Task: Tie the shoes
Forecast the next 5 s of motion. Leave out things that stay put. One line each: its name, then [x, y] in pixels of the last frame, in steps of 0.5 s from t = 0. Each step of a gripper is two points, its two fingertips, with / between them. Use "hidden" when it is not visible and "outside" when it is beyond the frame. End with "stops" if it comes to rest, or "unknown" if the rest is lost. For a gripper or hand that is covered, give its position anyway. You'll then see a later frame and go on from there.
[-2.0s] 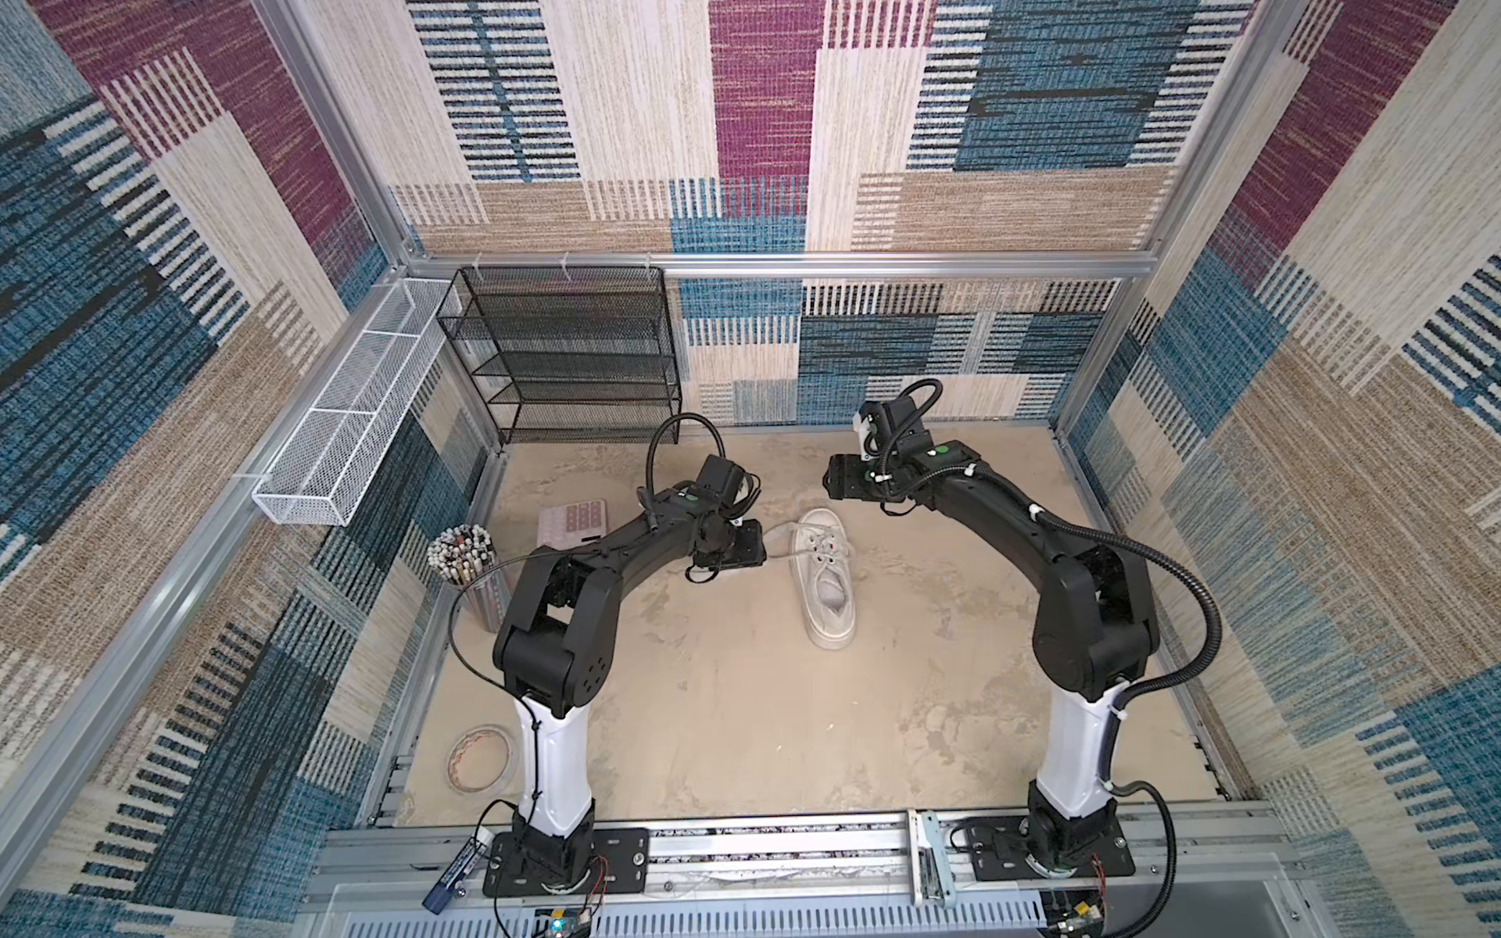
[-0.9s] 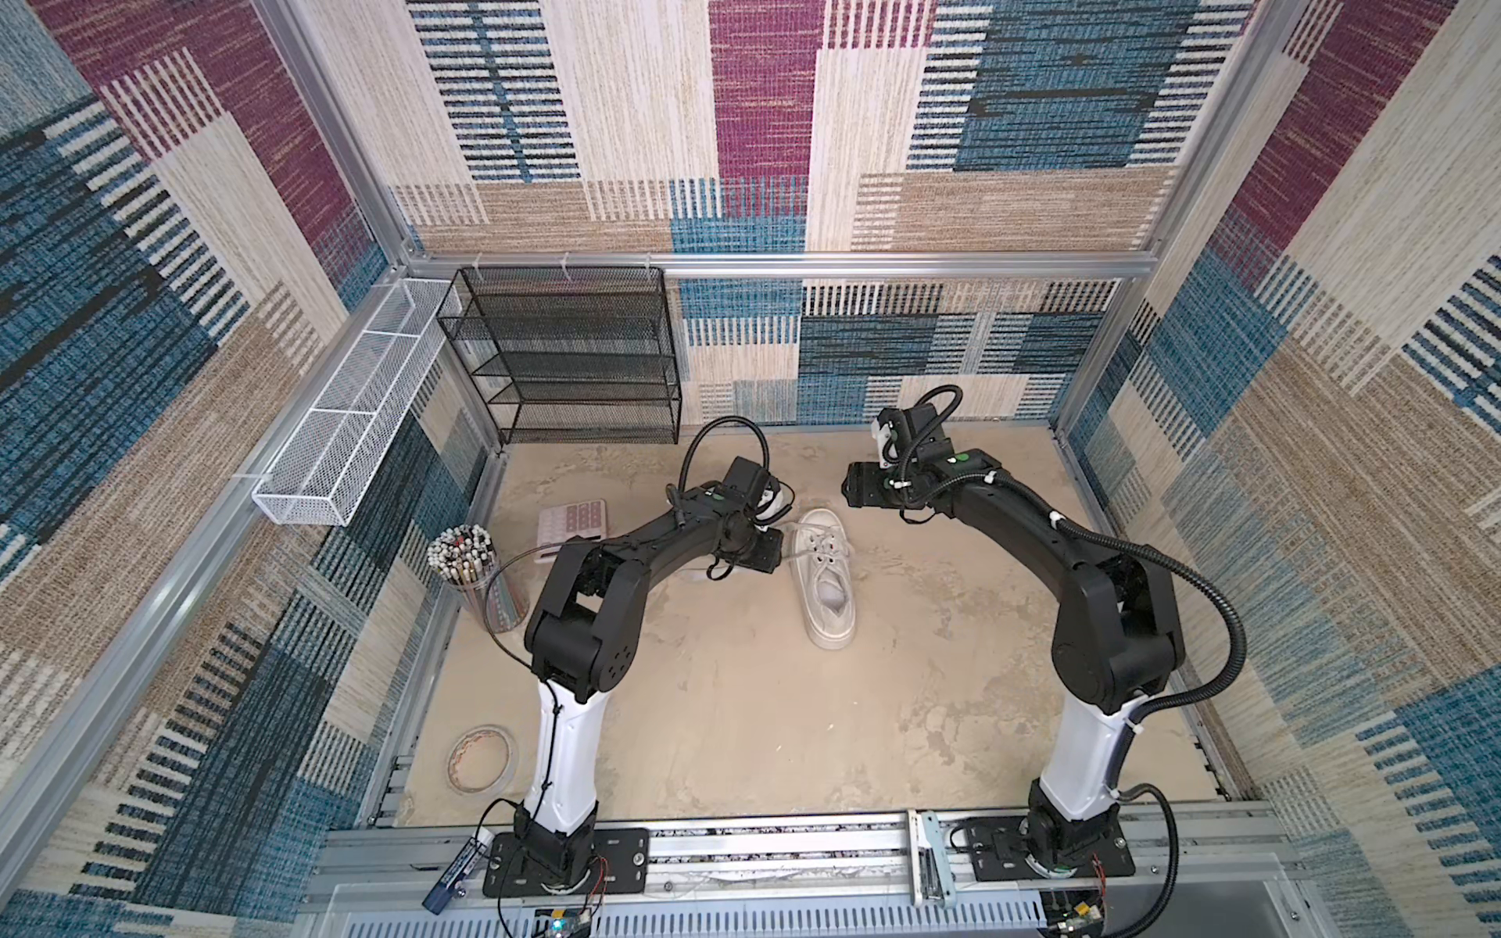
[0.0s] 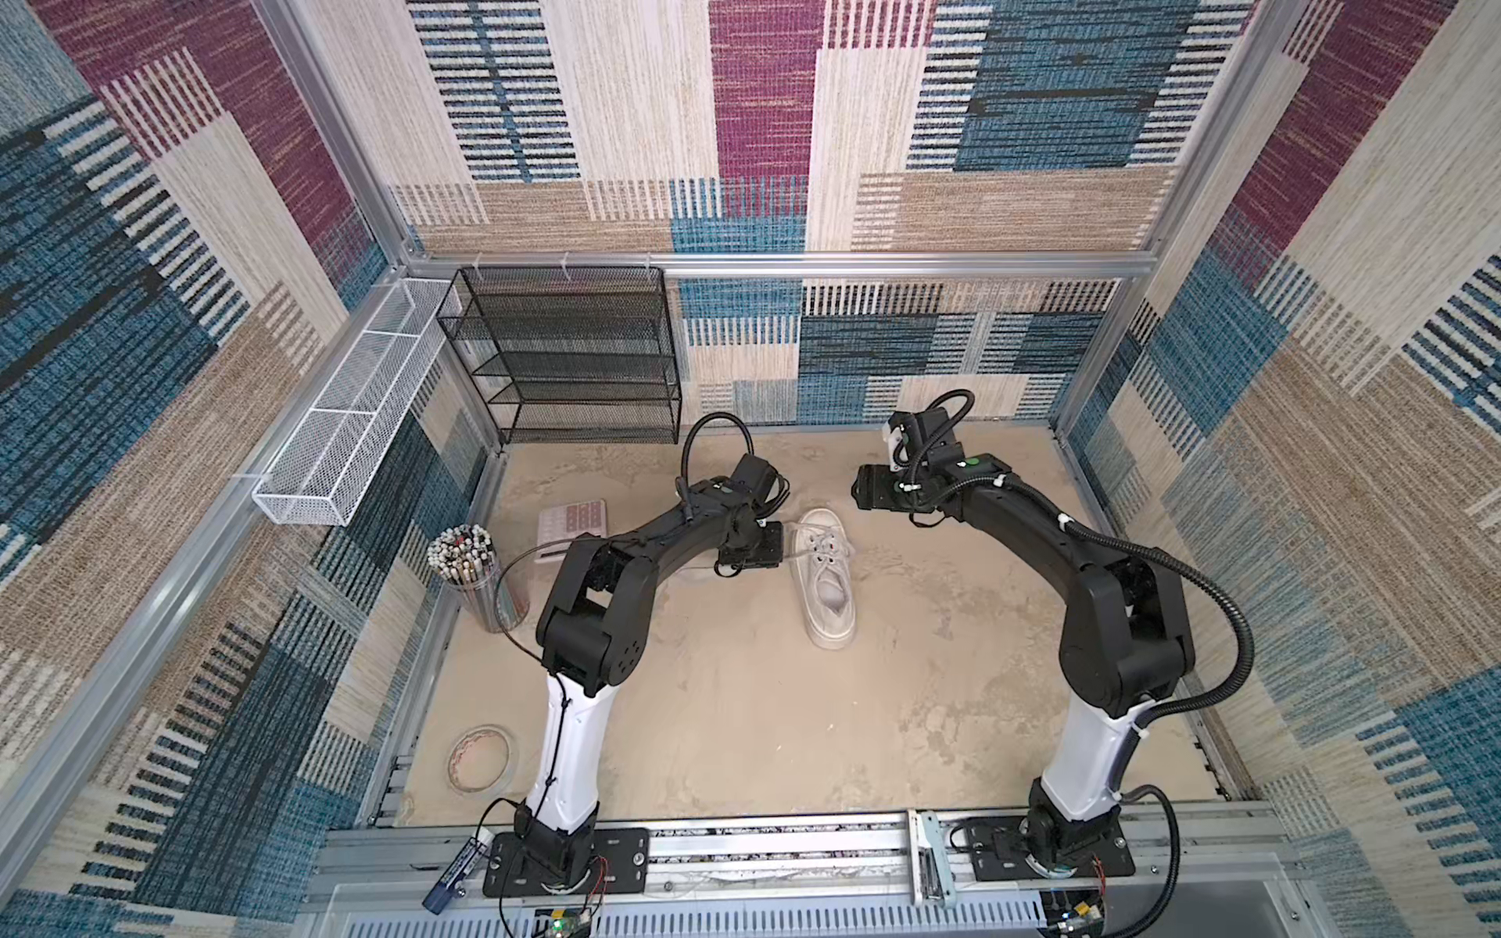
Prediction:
robot's left gripper: [760, 562]/[778, 561] [757, 563]/[779, 562] [763, 559]/[782, 561] [770, 561]/[773, 561] [780, 548]/[781, 548] [813, 529]/[813, 529] [836, 523]/[836, 523] [844, 522]/[844, 522] [846, 523]/[846, 523] [843, 520]/[850, 519] [839, 508]/[858, 506]
robot's right gripper: [853, 491]/[892, 494] [855, 491]/[893, 493] [857, 490]/[895, 493] [868, 496]/[907, 499] [871, 500]/[909, 503] [875, 505]/[912, 510] [880, 506]/[917, 511] stops

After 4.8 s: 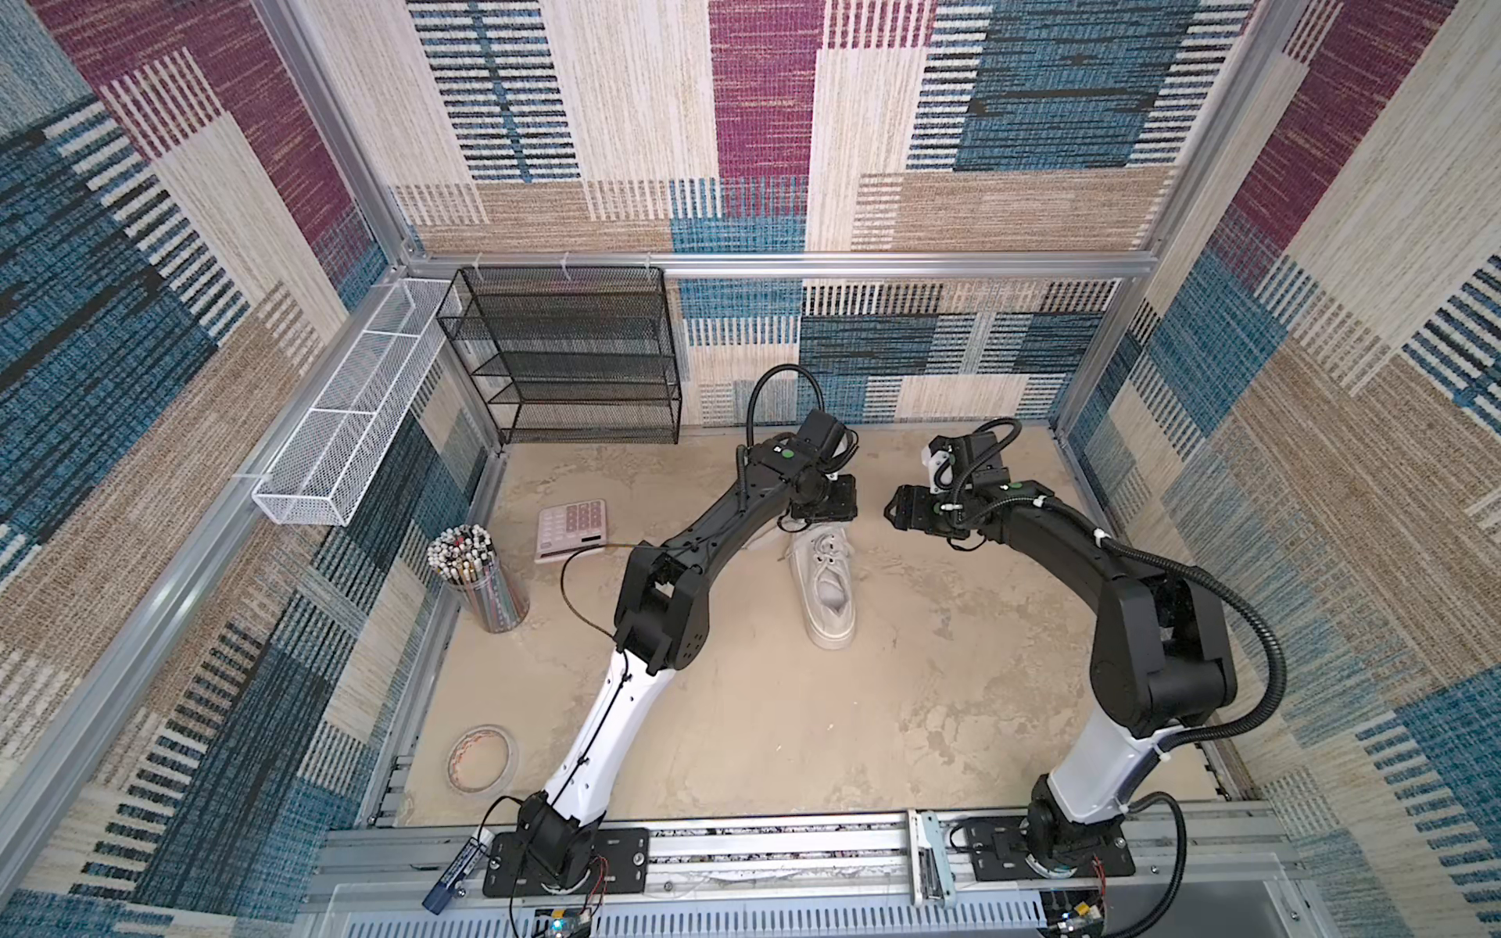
robot's left gripper: [838, 514]/[857, 512] [827, 494]/[844, 492] [785, 515]/[802, 514] [793, 525]/[808, 523] [802, 526]/[805, 526] [805, 517]/[805, 517] [805, 518]/[805, 518] [813, 520]/[813, 520] [819, 527]/[819, 527] [825, 535]/[825, 535] [832, 543]/[833, 543]
robot's right gripper: [887, 512]/[924, 519] [884, 520]/[919, 528] [872, 533]/[901, 542] [871, 532]/[898, 541] [867, 538]/[893, 548] [860, 548]/[879, 558] [853, 547]/[865, 554] [849, 551]/[860, 558] [847, 547]/[851, 550] [848, 547]/[856, 553] [858, 558]/[861, 560]

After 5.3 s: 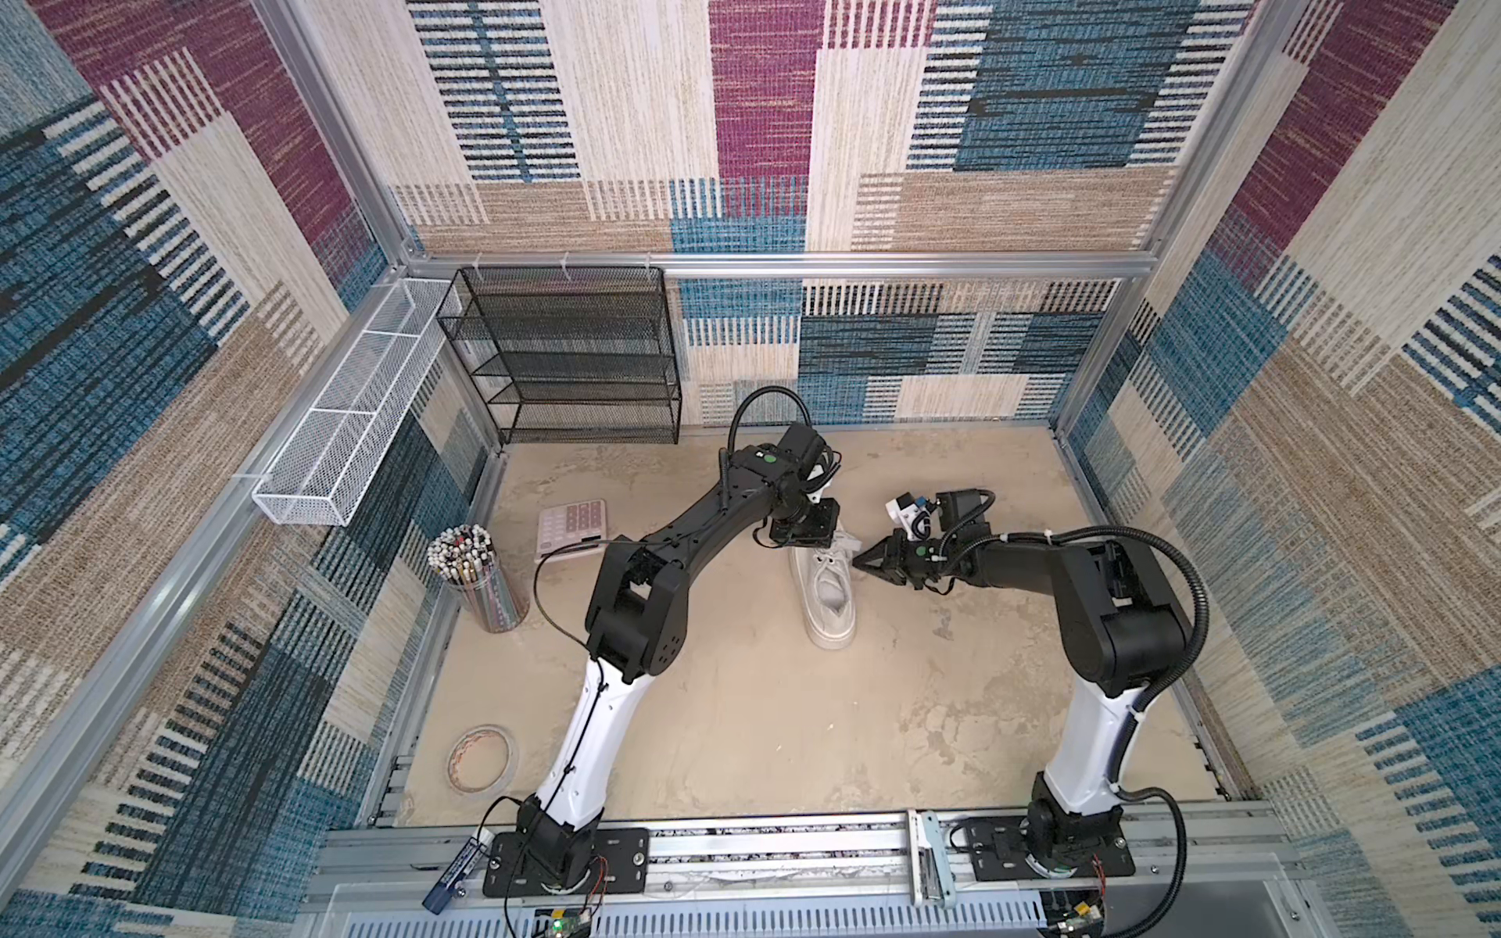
robot's left gripper: [829, 545]/[830, 544] [828, 543]/[828, 543] [827, 542]/[828, 542] [826, 542]/[826, 542] [828, 544]/[828, 544] [830, 545]/[831, 545] [830, 546]/[831, 546] [825, 541]/[830, 541] [825, 518]/[839, 517] [833, 519]/[850, 520] [841, 527]/[859, 531]
robot's right gripper: [853, 563]/[855, 564] [849, 552]/[851, 554] [846, 553]/[848, 555] [839, 547]/[840, 549] [837, 543]/[838, 547] [835, 541]/[836, 546] [832, 544]/[832, 544] [833, 546]/[834, 546] [837, 551]/[837, 551] stops

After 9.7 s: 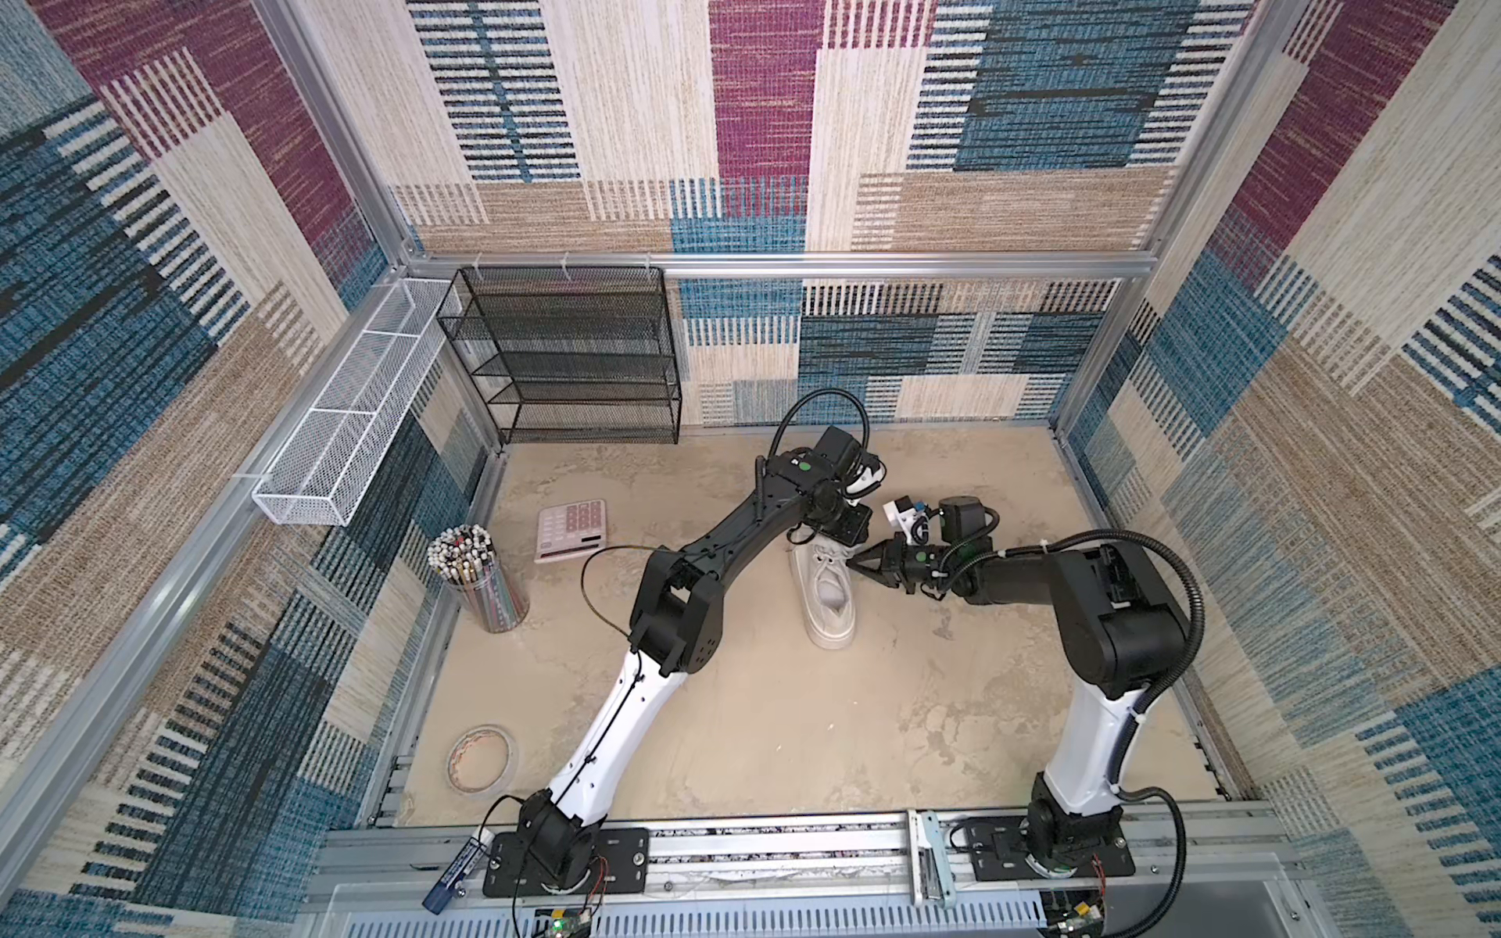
robot's left gripper: [854, 533]/[865, 537] [849, 511]/[849, 511] [831, 511]/[832, 511] [821, 513]/[822, 513] [812, 509]/[812, 510] [803, 500]/[803, 500] [799, 499]/[814, 503] [772, 496]/[802, 500] [788, 541]/[799, 541] [800, 552]/[815, 551] [800, 560]/[815, 557]
robot's right gripper: [847, 563]/[847, 563] [848, 564]/[848, 564] [854, 566]/[854, 566] [858, 570]/[858, 570] [859, 568]/[859, 568] [862, 570]/[862, 570] [859, 562]/[867, 567] [877, 559]/[889, 566] [854, 531]/[864, 536] [839, 526]/[850, 531] [836, 529]/[845, 534]

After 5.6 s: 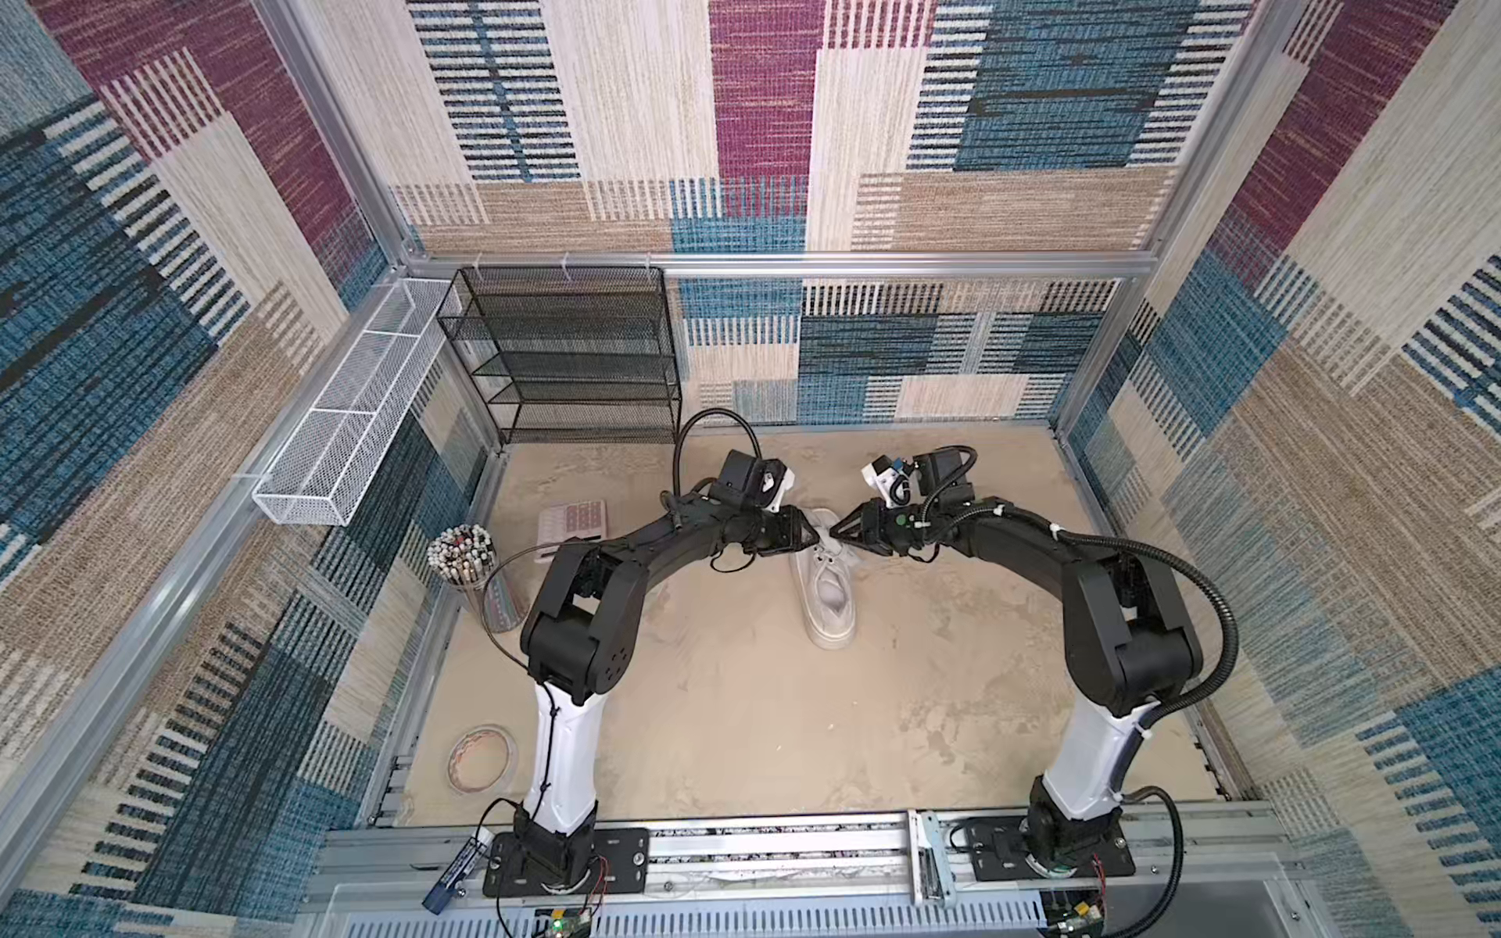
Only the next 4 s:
robot's left gripper: [800, 542]/[818, 539] [803, 539]/[818, 536] [806, 536]/[818, 532] [816, 540]/[830, 535] [821, 535]/[822, 535] [806, 556]/[806, 556] [791, 573]/[791, 573] [783, 578]/[783, 578] [763, 558]/[784, 551]

